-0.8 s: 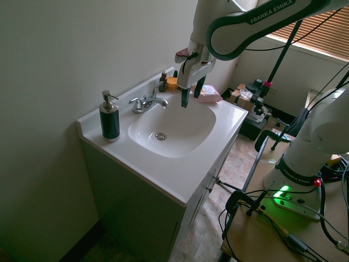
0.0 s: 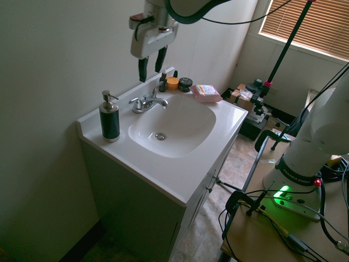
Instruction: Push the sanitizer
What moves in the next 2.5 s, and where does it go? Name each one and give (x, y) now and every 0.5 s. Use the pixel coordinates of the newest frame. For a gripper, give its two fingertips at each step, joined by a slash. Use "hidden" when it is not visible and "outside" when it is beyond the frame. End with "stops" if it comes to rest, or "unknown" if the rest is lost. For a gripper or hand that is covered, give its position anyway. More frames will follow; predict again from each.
robot gripper: (143, 82)/(157, 72) (118, 80)/(133, 71) (107, 82)/(116, 76) (104, 86)/(107, 85) (105, 90)/(107, 89) (106, 94)/(108, 93)

